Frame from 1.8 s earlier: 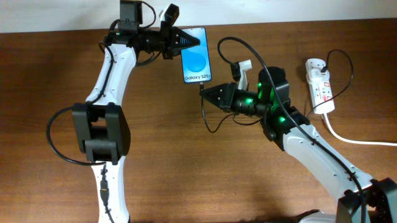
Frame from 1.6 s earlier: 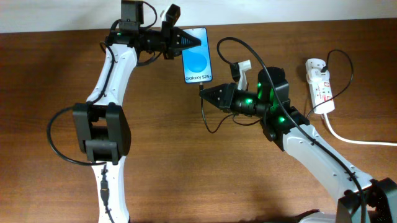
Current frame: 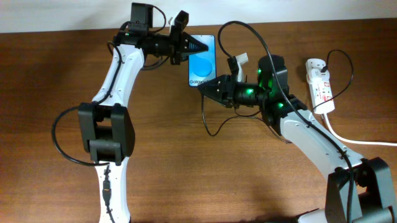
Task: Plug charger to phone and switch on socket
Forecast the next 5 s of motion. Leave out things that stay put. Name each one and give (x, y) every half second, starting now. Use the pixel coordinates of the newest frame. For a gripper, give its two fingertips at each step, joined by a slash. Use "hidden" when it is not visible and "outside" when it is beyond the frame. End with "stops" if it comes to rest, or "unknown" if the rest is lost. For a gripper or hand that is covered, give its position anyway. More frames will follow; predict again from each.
blue-screen Galaxy phone: (202, 61) (188, 84) (184, 97) (181, 104) stops
black charger cable: (270, 118) (266, 122) stops
robot's left gripper: (207, 48)/(207, 48) (189, 74)/(189, 74) (186, 88)/(186, 88) (179, 97)/(188, 93) (157, 86)/(170, 83) (100, 71)/(125, 58) stops
robot's right gripper: (200, 88)/(204, 91) (220, 100)/(231, 106) (223, 112)/(238, 113) (223, 114)/(238, 115) (221, 113)/(242, 114) (227, 111)/(251, 113) (233, 122)/(260, 126) (358, 91)/(391, 113) (389, 82)/outside outside (365, 73)/(383, 93)

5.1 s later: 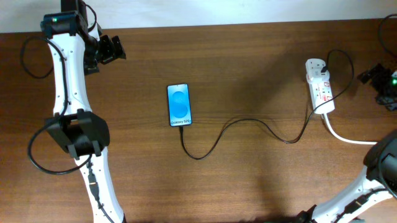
robot's right gripper: (361, 74)/(379, 93) (339, 78)/(359, 94) (331, 79)/(352, 93) (331, 81)/(353, 95) (330, 80)/(353, 93) (329, 82)/(352, 95) (330, 81)/(353, 94) (330, 81)/(353, 94) (329, 80)/(351, 94) (350, 82)/(371, 101) (370, 51)/(396, 71)

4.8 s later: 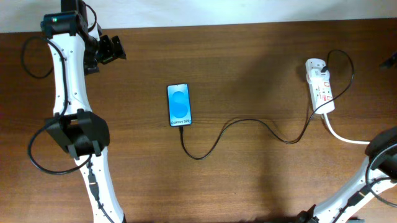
robot's left gripper: (100, 71)/(125, 58) (100, 71)/(125, 58) (100, 71)/(125, 58) (100, 71)/(125, 58) (100, 71)/(125, 58) (100, 71)/(125, 58) (100, 71)/(125, 58) (100, 71)/(125, 58) (100, 71)/(125, 58) (101, 76)/(128, 64) (82, 107)/(120, 105)
robot's right gripper: (382, 65)/outside (315, 47)/(349, 53) (307, 52)/(345, 53) (324, 53)/(368, 54) (329, 54)/(375, 54) (332, 87)/(388, 81) (303, 121)/(344, 120) (286, 135)/(320, 131) stops

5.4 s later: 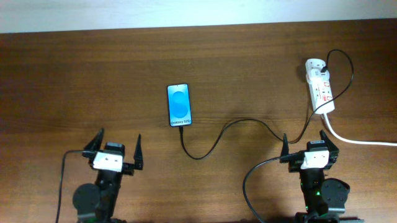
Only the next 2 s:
robot's left gripper: (103, 130)/(138, 135) (108, 138)/(142, 145) stops

